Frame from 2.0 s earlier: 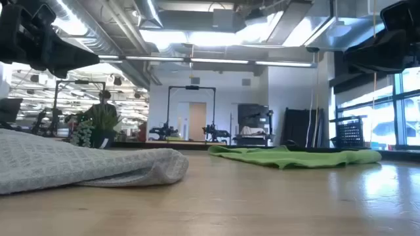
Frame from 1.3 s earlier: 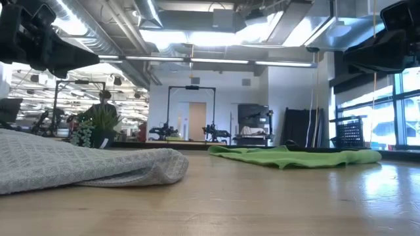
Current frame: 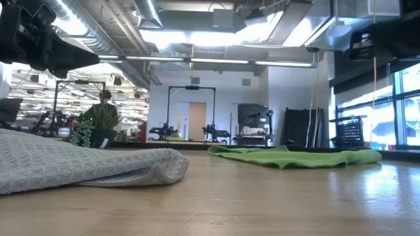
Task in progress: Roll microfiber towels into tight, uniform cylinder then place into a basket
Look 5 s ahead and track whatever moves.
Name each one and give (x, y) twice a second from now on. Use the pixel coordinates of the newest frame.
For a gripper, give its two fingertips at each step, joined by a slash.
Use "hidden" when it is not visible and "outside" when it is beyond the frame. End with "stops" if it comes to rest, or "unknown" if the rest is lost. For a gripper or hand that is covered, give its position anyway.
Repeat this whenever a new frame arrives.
robot's left gripper: (98, 60)/(98, 59) (98, 60)/(98, 59) (98, 60)/(98, 59) (98, 60)/(98, 59) (98, 60)/(98, 59) (98, 29)/(97, 28) (120, 20)/(119, 19) (140, 49)/(141, 48) stops
robot's right gripper: (374, 27)/(372, 27) outside (331, 27)/(331, 27) (323, 41)/(323, 41) (324, 28)/(324, 28) (319, 18)/(319, 18) (293, 38)/(293, 38) (271, 75)/(272, 75) (270, 98)/(275, 98) (269, 116)/(274, 116) (267, 120)/(272, 121)

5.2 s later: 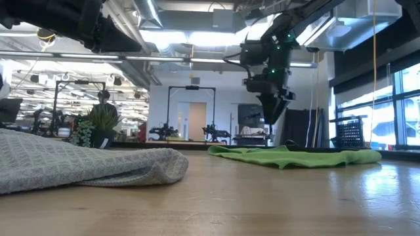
green microfiber towel: (295, 157) (295, 157) (295, 157) (293, 157) (279, 157) (253, 157) (245, 157) (245, 157) (245, 157) (245, 157) (242, 155)
robot's right gripper: (265, 124)/(270, 124) (242, 129)/(244, 129) (235, 140)/(237, 139) (235, 153)/(237, 150) (221, 152)/(221, 152) (191, 148)/(192, 148) (190, 150)/(190, 150) (189, 146)/(191, 145) (196, 148)/(198, 146) (195, 147)/(195, 147) (188, 132)/(188, 132)

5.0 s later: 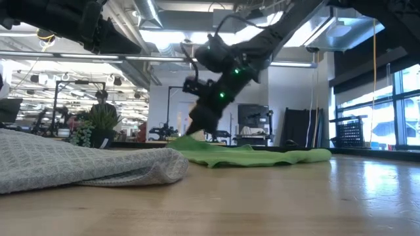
green microfiber towel: (241, 155) (238, 152) (242, 155) (243, 156) (243, 156) (243, 156) (243, 156) (243, 156) (241, 156) (234, 155) (219, 155)
robot's right gripper: (186, 130)/(186, 130) (180, 118)/(180, 118) (176, 119)/(177, 117) (208, 107)/(211, 105) (268, 124)/(272, 123) (309, 137)/(312, 139) (315, 147)/(318, 149) (315, 149)/(319, 152) (313, 147)/(317, 155) (286, 140)/(289, 151) (235, 127)/(236, 139)

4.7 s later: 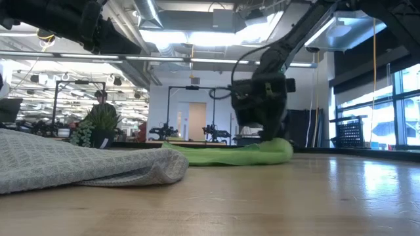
green microfiber towel: (225, 155) (215, 154) (217, 155) (214, 155) (213, 155) (212, 154) (211, 154) (210, 154) (210, 154) (202, 153) (205, 153)
robot's left gripper: (140, 51)/(140, 50) (140, 51)/(140, 50) (140, 50)/(140, 49) (140, 48)/(140, 47) (142, 44)/(141, 44) (132, 75)/(130, 74) (119, 114)/(113, 114) (120, 152)/(113, 154) (124, 161)/(118, 165) (119, 162)/(119, 162) (118, 159)/(118, 159)
robot's right gripper: (264, 138)/(266, 150) (235, 125)/(237, 137) (255, 143)/(256, 153) (240, 141)/(240, 151) (236, 140)/(235, 149) (234, 140)/(233, 149) (219, 134)/(220, 143) (217, 133)/(218, 143) (218, 133)/(219, 143) (230, 132)/(232, 143) (265, 141)/(266, 153)

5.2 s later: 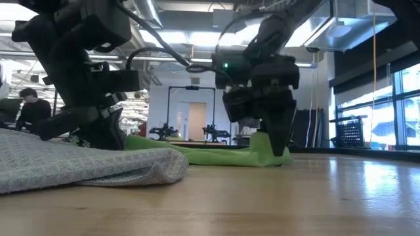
green microfiber towel: (207, 153) (210, 146) (213, 139) (216, 126) (217, 96) (214, 92) (216, 94) (218, 96) (219, 106) (222, 121) (225, 134)
robot's left gripper: (118, 159)/(118, 159) (118, 159)/(118, 159) (118, 156)/(118, 156) (129, 100)/(129, 100) (154, 29)/(154, 29) (153, 31)/(153, 31) (167, 23)/(167, 23) (160, 41)/(160, 41) (132, 66)/(132, 66) (127, 77)/(127, 77) (130, 110)/(130, 110)
robot's right gripper: (279, 156)/(278, 165) (287, 165)/(285, 164) (281, 159)/(281, 159) (273, 92)/(273, 92) (266, 55)/(266, 55) (255, 42)/(255, 43) (247, 30)/(247, 30) (263, 48)/(263, 49) (287, 64)/(287, 64) (326, 109)/(325, 109) (322, 128)/(322, 128)

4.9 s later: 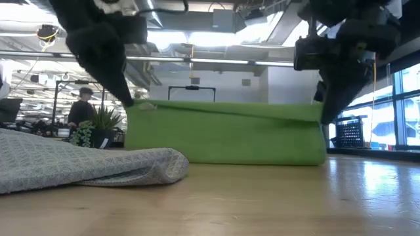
green microfiber towel: (224, 133) (226, 137) (232, 140) (241, 142) (244, 143) (244, 144) (244, 148) (244, 152) (243, 153) (233, 153) (222, 154)
robot's left gripper: (128, 106)/(128, 106) (145, 111)/(145, 111) (168, 117)/(168, 117) (177, 122)/(177, 122) (182, 127)/(182, 127) (182, 130)/(182, 130) (181, 129)/(183, 131) (188, 132)/(191, 134) (182, 148)/(183, 150) (172, 160)/(174, 161) (183, 116)/(185, 116)
robot's right gripper: (326, 124)/(326, 125) (300, 131)/(300, 131) (291, 128)/(291, 128) (290, 127)/(290, 127) (290, 127)/(290, 127) (287, 126)/(289, 126) (285, 126)/(290, 124) (279, 125)/(282, 128) (276, 155)/(280, 154) (270, 152)/(275, 150) (260, 133)/(264, 135)

